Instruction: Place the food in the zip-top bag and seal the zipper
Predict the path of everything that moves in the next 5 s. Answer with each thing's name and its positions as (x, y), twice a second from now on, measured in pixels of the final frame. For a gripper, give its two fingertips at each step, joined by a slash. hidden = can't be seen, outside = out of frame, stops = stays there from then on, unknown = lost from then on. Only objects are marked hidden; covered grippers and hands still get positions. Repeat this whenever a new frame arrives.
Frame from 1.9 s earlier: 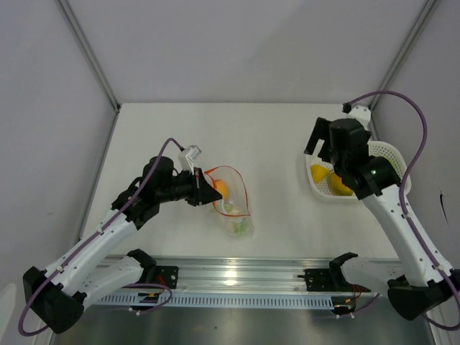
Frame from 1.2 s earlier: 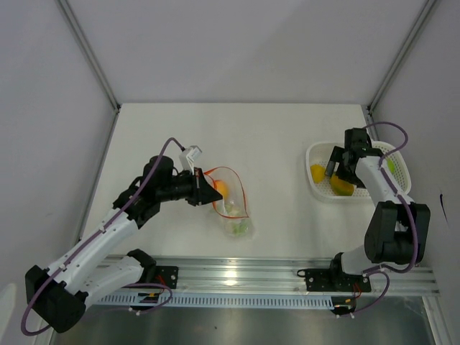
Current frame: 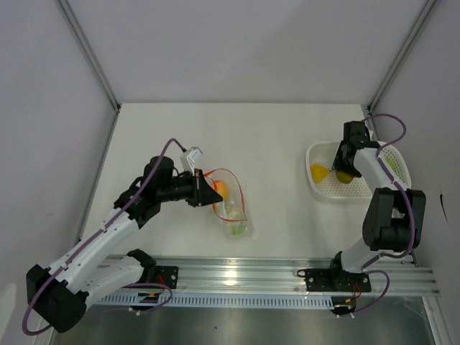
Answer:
yellow-green mango: (344, 172) (293, 148) (240, 174) (223, 189) (230, 192) (232, 200) (232, 205) stops
robot's right gripper: (341, 171)/(353, 175) (292, 152)/(306, 153) (236, 181)/(247, 177) (222, 196)/(233, 195) (229, 195)/(242, 195) (230, 197)/(251, 195) (242, 170)/(266, 169) (328, 140)/(350, 152) (320, 164)/(336, 177) (311, 167)/(326, 179) (315, 169)/(325, 177)

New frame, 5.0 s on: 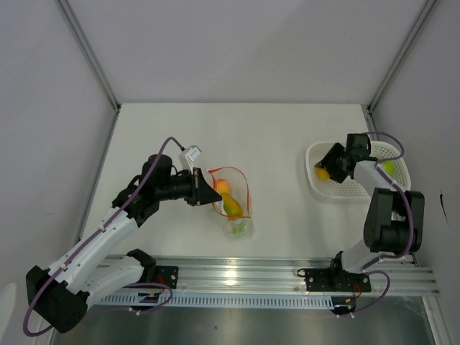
yellow pear: (323, 172) (279, 171) (235, 169) (222, 185) (222, 185) (223, 185) (223, 185) (222, 186) (221, 188) (223, 187) (226, 185)
orange peach: (221, 188) (222, 188) (222, 188) (221, 190) hidden hidden hidden (213, 197) (211, 201) stops
robot's left gripper: (221, 197)/(221, 197) (221, 197)/(221, 197) (220, 197)/(220, 197) (219, 197)/(219, 197) (219, 198)/(219, 198) (219, 198)/(219, 198) (220, 198)/(220, 198) (221, 199)/(221, 199) (222, 198)/(222, 198) (226, 195)/(226, 195) (229, 191)/(229, 191)
robot's right gripper: (318, 166)/(328, 175) (291, 152)/(304, 155) (225, 176)/(238, 170) (216, 180)/(232, 174) (208, 181)/(233, 172) (263, 147)/(291, 148) (342, 141)/(367, 157) (366, 152)/(382, 173) (378, 163)/(388, 185) (370, 166)/(381, 186) (371, 161)/(382, 179)

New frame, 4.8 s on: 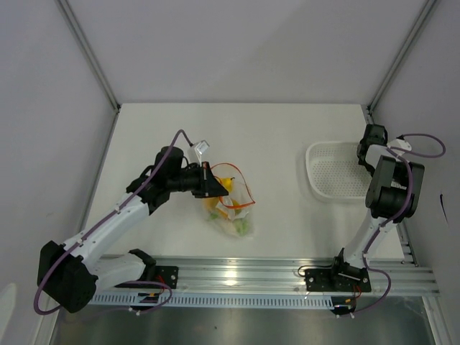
yellow pear: (225, 185) (228, 185) (228, 185) (228, 185) (227, 187) (227, 188) hidden hidden (233, 203) stops
green apple: hidden hidden hidden hidden hidden hidden hidden (224, 196) (224, 196) (216, 192) (215, 192)
robot's left gripper: (228, 192)/(228, 192) (229, 192)/(229, 192) (229, 192)/(229, 192) (229, 194)/(229, 194) (228, 198)/(228, 198) (226, 199)/(226, 199) (224, 203)/(224, 203) stops
robot's right gripper: (371, 160)/(382, 179) (372, 163)/(382, 181) (371, 157)/(382, 174) (370, 159)/(380, 174) (364, 160)/(378, 174) (287, 142)/(307, 145) (212, 189)/(232, 178) (217, 198)/(239, 188) (219, 198)/(245, 186) (229, 184)/(257, 173) (239, 172)/(257, 165)

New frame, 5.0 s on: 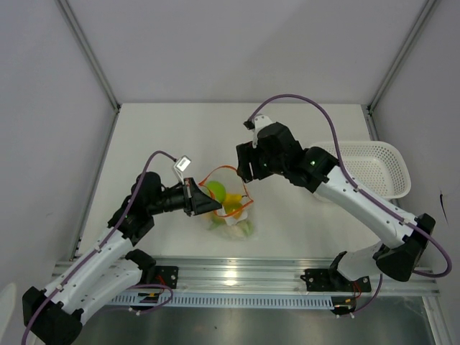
clear zip-top bag with orange zipper: (228, 204) (227, 205) (226, 203) (225, 221) (224, 233) (224, 232) (227, 231) (229, 227) stops
yellow-green mango: (233, 209) (233, 210) (228, 209) (221, 224) (216, 233) (216, 231) (220, 234) (223, 229) (223, 228) stops
yellow pear: (232, 201) (231, 201) (231, 201) (232, 225) (233, 241) (233, 240) (235, 240) (240, 234) stops
green apple: (215, 192) (214, 193) (220, 186) hidden hidden (240, 219) (243, 222) (243, 217) (244, 216) stops
pale green leafy vegetable: (241, 226) (241, 227) (225, 229) (212, 243) (205, 252) (206, 252) (211, 255) (213, 251) (213, 249) (214, 248) (216, 247)
robot's left gripper: (221, 205)/(221, 205) (221, 206)/(221, 206) (213, 193)/(213, 193) (230, 203)/(230, 203) (225, 216)/(225, 216) (223, 213)/(223, 213) (224, 207)/(224, 207) (227, 203)/(227, 203) (227, 203)/(227, 203) (225, 203)/(228, 207) (231, 194)/(238, 206)
robot's right gripper: (238, 172)/(254, 165) (232, 181)/(237, 178) (240, 191)/(240, 191) (223, 221)/(223, 221) (208, 226)/(230, 220) (234, 192)/(259, 191) (240, 181)/(263, 189) (230, 189)/(251, 198) (234, 195)/(244, 199) (246, 191)/(246, 191) (252, 191)/(252, 191)

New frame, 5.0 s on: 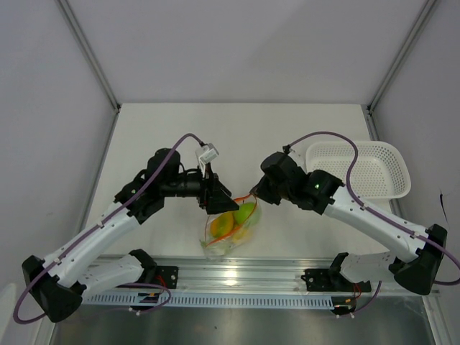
clear zip-top bag with orange zipper: (230, 226) (229, 225) (229, 225) (230, 225) (233, 226) (229, 230) (233, 236) (232, 239) (231, 240) (230, 239) (239, 229)
yellow-green mango: (222, 225) (219, 225) (219, 225) (220, 226) (225, 229) (223, 230) (227, 235) (226, 237) (225, 237) (224, 237) (233, 231)
yellow pear: (241, 232) (241, 231) (241, 231) (242, 230) (243, 233) (239, 239) (241, 247) (239, 251) (237, 253) (237, 252) (252, 240)
green apple: (246, 213) (246, 212) (246, 212) (247, 211) (249, 213) (246, 219) (251, 226) (251, 231) (250, 233) (249, 231) (254, 220)
orange peach: hidden hidden hidden hidden hidden (253, 229) (260, 234) (261, 238) (259, 241) (258, 240) (271, 219)
robot's left gripper: (231, 194)/(239, 206) (231, 196)/(247, 212) (230, 198)/(249, 213) (236, 204)/(250, 215) (241, 210)/(241, 210) (232, 214)/(232, 214) (234, 221)/(234, 221) (234, 223)/(234, 223) (233, 224)/(233, 224) (232, 224)/(232, 224) (231, 219)/(231, 219)
robot's right gripper: (252, 191)/(252, 191) (250, 188)/(250, 188) (250, 188)/(250, 188) (251, 187)/(251, 187) (252, 178)/(265, 184) (260, 180)/(281, 178) (256, 204)/(261, 197) (257, 213)/(257, 204) (253, 218)/(253, 209) (252, 212)/(252, 212) (243, 207)/(243, 206)

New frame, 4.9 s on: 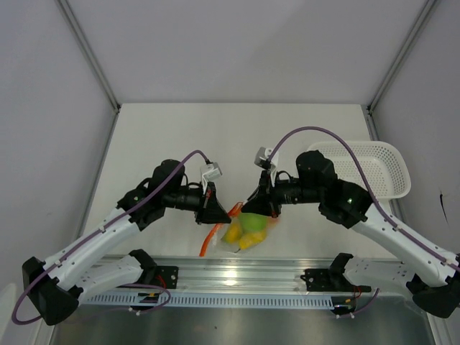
clear zip-top bag with orange zipper: (239, 229) (239, 229) (237, 229) (236, 228) (237, 234) stops
yellow-green mango: (233, 231) (231, 226) (231, 226) (228, 230) (226, 235) stops
yellow pear: (252, 239) (252, 242) (251, 244) (248, 244) (246, 248) stops
green apple: (254, 220) (254, 223) (254, 224) (251, 226) (250, 230) stops
orange peach: (270, 218) (275, 223) (275, 225) (272, 228) (271, 232) (269, 233) stops
robot's left gripper: (231, 220)/(231, 220) (221, 202)/(228, 224) (235, 201)/(243, 223) (238, 207)/(245, 225) (242, 221)/(242, 221) (241, 222)/(241, 222) (241, 223)/(241, 223) (236, 206)/(240, 217) (243, 202)/(246, 207) (245, 205)/(245, 205) (247, 203)/(247, 203)
robot's right gripper: (242, 207)/(242, 207) (244, 209)/(244, 209) (241, 212)/(241, 211) (241, 208)/(242, 208) (243, 212)/(251, 199) (247, 220)/(253, 210) (244, 215)/(244, 215) (243, 213)/(243, 213) (241, 214)/(241, 214) (241, 212)/(241, 212) (246, 208)/(246, 208)

